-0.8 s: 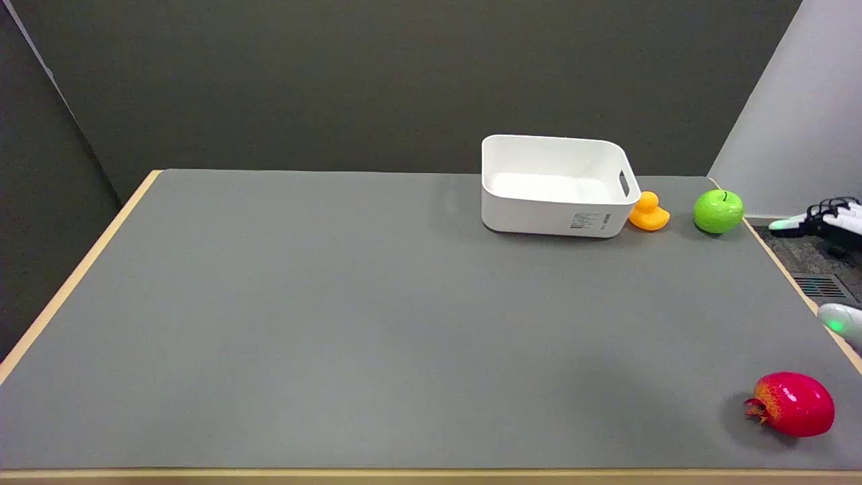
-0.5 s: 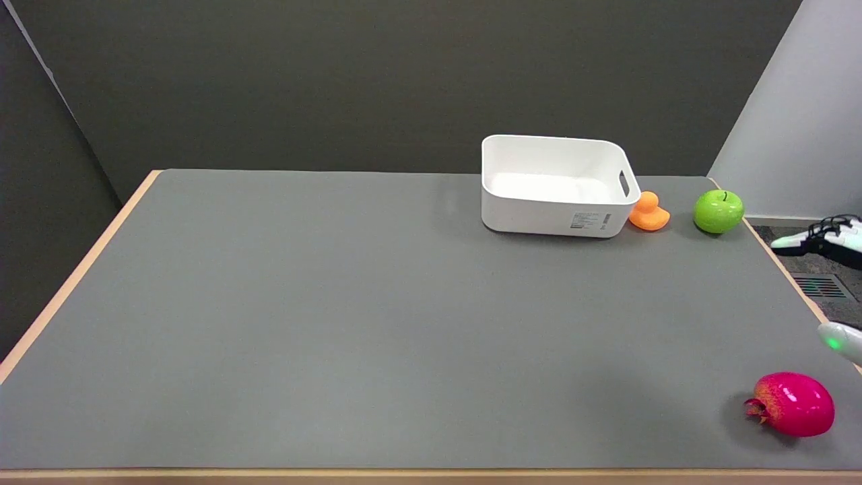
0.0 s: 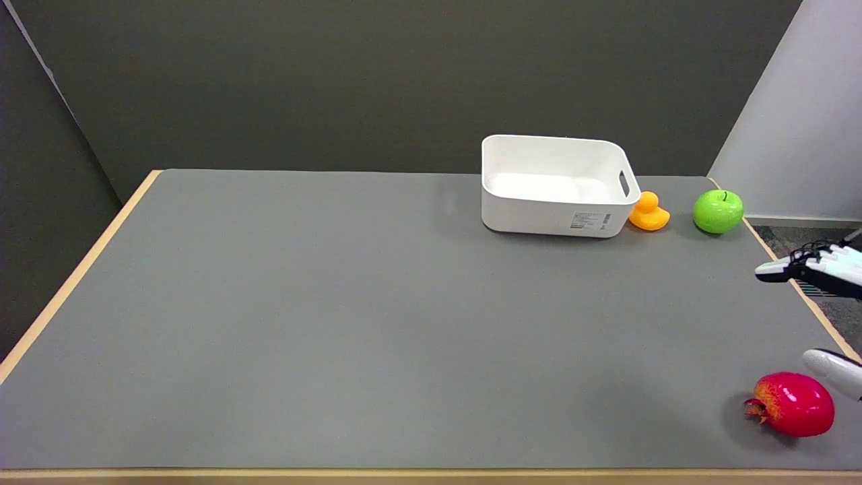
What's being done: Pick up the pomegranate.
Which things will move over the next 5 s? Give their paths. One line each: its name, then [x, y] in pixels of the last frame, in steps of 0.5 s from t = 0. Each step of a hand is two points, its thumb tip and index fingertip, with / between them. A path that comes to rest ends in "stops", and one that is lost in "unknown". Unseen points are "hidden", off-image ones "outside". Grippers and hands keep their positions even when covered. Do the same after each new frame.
white and black robot hand: [805, 357]/[757, 271] [794, 378]/[745, 290] [786, 395]/[739, 309] [780, 409]/[736, 328] [777, 411]/[737, 335] [784, 414]/[746, 340] [789, 419]/[753, 347] [791, 427]/[754, 354] [785, 433]/[755, 363] [775, 437]/[755, 373] [768, 431]/[760, 365]

